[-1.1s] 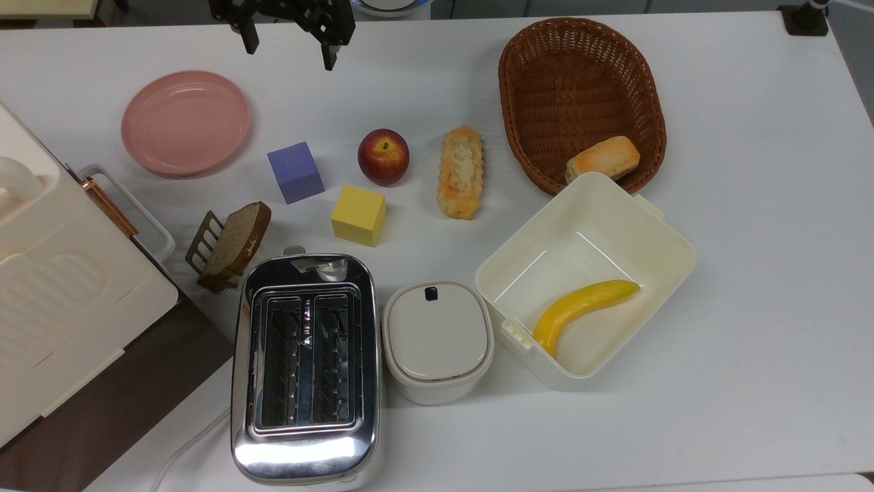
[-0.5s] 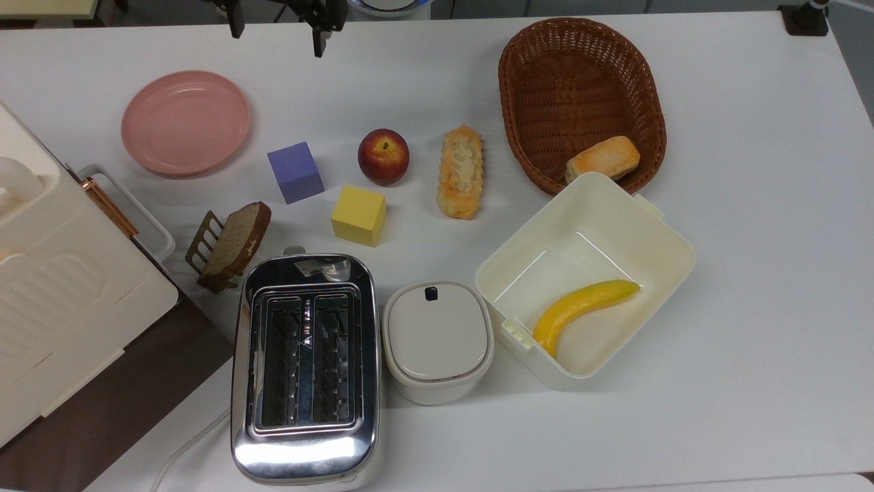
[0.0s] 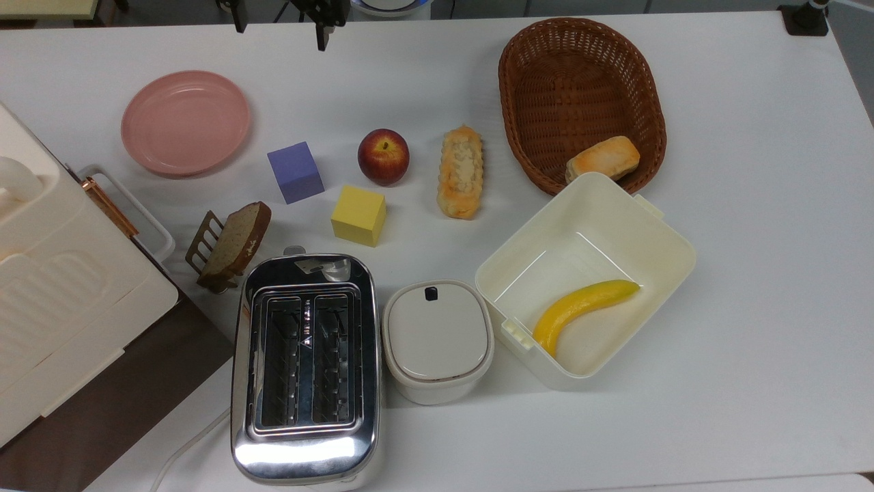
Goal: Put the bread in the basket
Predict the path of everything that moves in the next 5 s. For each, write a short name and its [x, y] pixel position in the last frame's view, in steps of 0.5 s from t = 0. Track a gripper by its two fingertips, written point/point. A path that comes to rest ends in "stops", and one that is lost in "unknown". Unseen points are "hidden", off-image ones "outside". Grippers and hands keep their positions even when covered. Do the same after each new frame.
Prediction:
gripper: [246, 35]/[319, 50] [249, 30]/[322, 44] [251, 28]/[324, 41] [261, 26]/[332, 40] [322, 35]/[381, 61] [372, 54]/[426, 78] [392, 84]/[435, 113] [430, 115]/[475, 142] [430, 147]/[478, 173] [426, 158]/[475, 183] [423, 161]/[472, 186]

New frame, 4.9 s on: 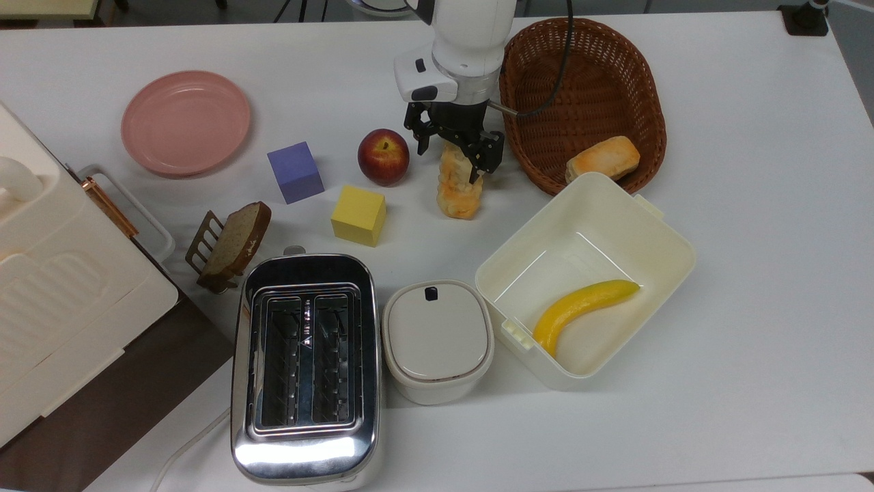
long ridged bread roll: [462, 172] [462, 172] [452, 169] [447, 169] [445, 136] [511, 82] [555, 52] [587, 72] [607, 90] stops
gripper: [425, 160]/[473, 185] [424, 165]/[471, 188] [436, 179]/[452, 186] [439, 181]/[448, 185] [431, 149]/[438, 153] [504, 96]/[511, 99] [551, 61]/[559, 64] [565, 49]/[590, 55] [542, 31]/[601, 48] [406, 16]/[469, 43] [283, 4]/[353, 29]

